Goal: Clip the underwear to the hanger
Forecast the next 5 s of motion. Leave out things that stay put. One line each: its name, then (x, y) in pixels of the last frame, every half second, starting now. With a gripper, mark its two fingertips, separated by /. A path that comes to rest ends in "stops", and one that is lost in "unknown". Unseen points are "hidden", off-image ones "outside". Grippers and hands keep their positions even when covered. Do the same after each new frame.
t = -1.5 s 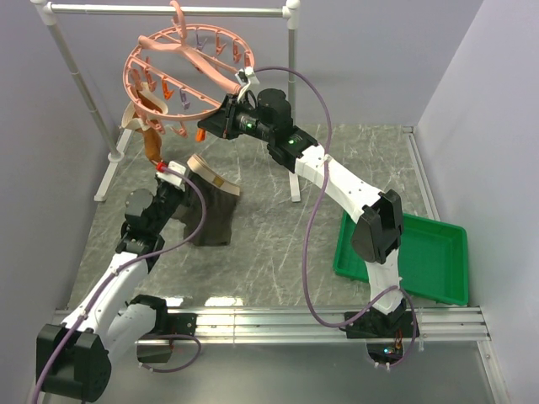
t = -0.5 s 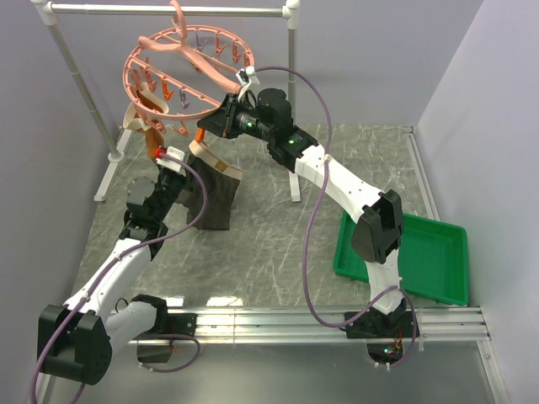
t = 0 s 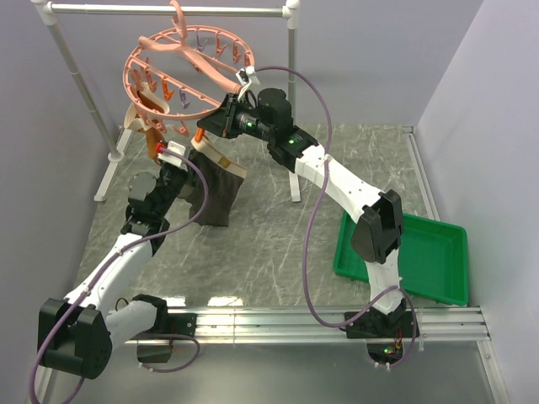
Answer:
dark olive underwear with beige waistband: (214, 181) (215, 178) (216, 175) (215, 172) (210, 171) (199, 171) (189, 170) (191, 171) (198, 171) (215, 170) (204, 166)
orange-brown underwear with cream waistband: (148, 119) (148, 118) (148, 117) (151, 118) (154, 115) (153, 108) (153, 102) (160, 105) (151, 106) (159, 108) (159, 106)
robot's left gripper: (200, 150)/(200, 150) (202, 146)/(202, 146) (203, 144)/(203, 144) (202, 139)/(202, 139) (199, 140)/(199, 140) (186, 140)/(186, 140) (174, 140)/(174, 140) (179, 141)/(179, 141) (178, 142)/(180, 143) (164, 149)/(182, 154) (185, 179)/(205, 195)
robot's right gripper: (198, 124)/(200, 124) (198, 123)/(199, 123) (194, 123)/(199, 122) (191, 121)/(200, 120) (197, 129)/(212, 127) (214, 152)/(231, 145) (238, 165)/(252, 154) (222, 194)/(231, 176) (223, 187)/(223, 187) (232, 175)/(232, 175) (227, 183)/(227, 183)

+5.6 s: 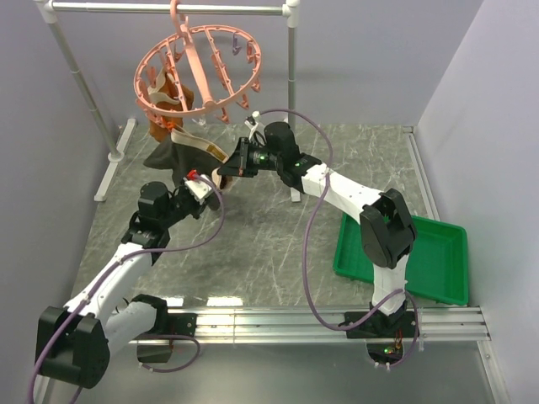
dark olive underwear with beige waistband: (190, 160) (191, 159) (171, 162) (171, 162) (173, 164) (174, 165) (175, 166) stops
orange-brown underwear with cream waistband: (168, 104) (163, 97) (171, 99) (174, 97) (179, 94) (174, 92) stops
robot's left gripper: (212, 187)/(216, 192) (209, 184)/(209, 184) (173, 181)/(173, 181) (170, 194)/(170, 194) (167, 191)/(175, 187) (164, 184)/(175, 183) (189, 161)/(202, 168) (200, 136)/(214, 142) (201, 122)/(213, 127) (208, 124)/(212, 126) (209, 125)/(212, 127)
robot's right gripper: (218, 172)/(218, 172) (214, 170)/(222, 172) (227, 156)/(240, 158) (232, 152)/(245, 154) (233, 152)/(246, 153) (237, 149)/(250, 149) (244, 141)/(257, 139) (248, 136)/(260, 131) (242, 126)/(254, 119) (218, 122)/(231, 110) (203, 129)/(221, 114)

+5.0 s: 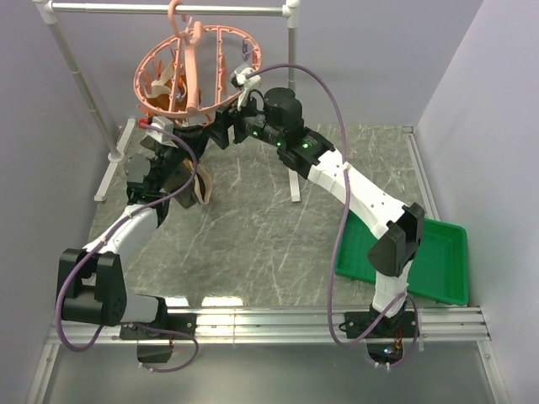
orange-brown underwear with cream waistband: (171, 93) (170, 93) (166, 93) (161, 94) (163, 95) (159, 100) (158, 102) (165, 98) stops
robot's left gripper: (209, 125)/(212, 127) (210, 126)/(213, 128) (211, 127)/(214, 129) (209, 127)/(218, 133) (211, 125)/(215, 127) (211, 124)/(214, 126) (210, 124)/(214, 127) (200, 145)/(213, 162) (205, 163)/(206, 187) (222, 178)/(212, 204) (222, 172)/(210, 197)
robot's right gripper: (203, 129)/(221, 113) (200, 129)/(219, 114) (200, 125)/(212, 115) (205, 118)/(207, 117) (204, 116)/(206, 115) (199, 122)/(209, 116) (206, 117)/(206, 117) (203, 119)/(203, 119) (204, 120)/(205, 119) (205, 119)/(206, 118) (213, 112)/(214, 112)

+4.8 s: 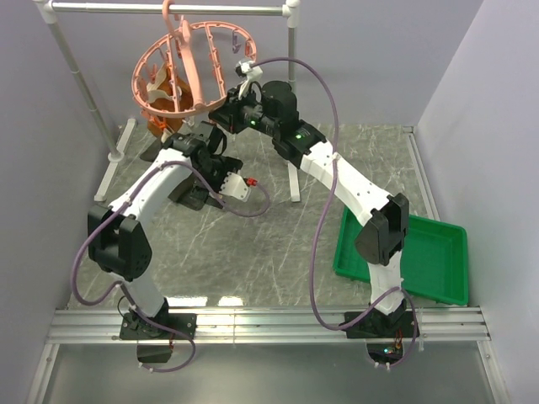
dark olive underwear with beige waistband: (183, 170) (183, 170) (179, 170) (180, 168) (177, 169) (178, 168) (183, 170) (189, 171) (194, 171) stops
orange-brown underwear with cream waistband: (168, 100) (158, 104) (163, 101) (169, 100) (161, 102) (171, 100) (166, 101) (165, 101) (166, 99) (162, 99) (166, 97)
robot's left gripper: (223, 174)/(211, 200) (223, 174)/(210, 199) (226, 174)/(214, 199) (222, 180)/(210, 203) (218, 178)/(206, 201) (216, 179)/(206, 199) (214, 192)/(214, 192) (220, 195)/(220, 195) (211, 180)/(211, 180) (207, 171)/(207, 171) (204, 156)/(204, 156)

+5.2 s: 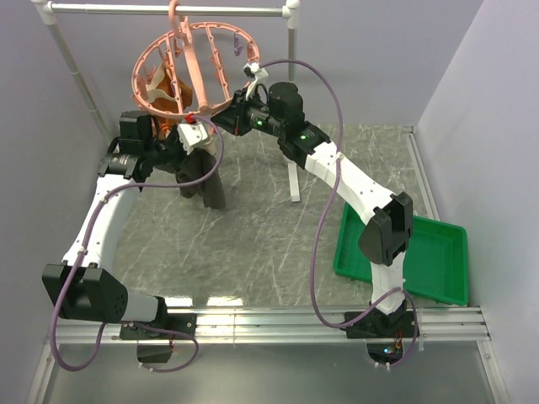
dark olive underwear with beige waistband: (195, 167) (196, 166) (200, 165) (202, 163) (204, 162) (206, 162) (209, 162) stops
pink round clip hanger: (195, 69) (195, 69) (195, 69) (196, 68) (197, 68) (198, 67) (200, 67) (203, 66) stops
orange-brown underwear with cream waistband: (168, 96) (167, 94) (166, 94) (167, 93) (167, 92) (168, 91) (167, 89) (174, 86) stops
robot's left gripper: (203, 150)/(203, 150) (203, 145)/(203, 145) (209, 145)/(209, 145) (208, 139)/(208, 139) (213, 139)/(213, 139) (214, 136)/(214, 136) (216, 136)/(216, 136) (213, 137)/(213, 137) (212, 132)/(212, 132) stops
robot's right gripper: (213, 118)/(214, 118) (213, 119)/(214, 118) (213, 120)/(214, 119) (214, 120)/(215, 119) (215, 120)/(216, 120) (218, 119)/(219, 119) (220, 120)/(221, 119) (221, 121)/(222, 120) stops

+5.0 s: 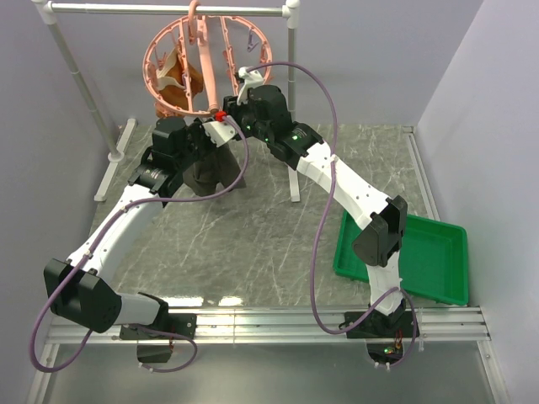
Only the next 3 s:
orange-brown underwear with cream waistband: (177, 84) (177, 94) stops
robot's left gripper: (213, 129)/(213, 129) (214, 132)/(214, 132) (213, 131)/(220, 139) (199, 128)/(221, 155) (175, 153)/(203, 165) (165, 182)/(193, 186) (166, 204)/(193, 209)
robot's right gripper: (215, 126)/(224, 123) (213, 128)/(234, 124) (217, 132)/(239, 128) (231, 131)/(250, 124) (257, 152)/(276, 142) (311, 167)/(336, 159) (341, 189)/(369, 184)

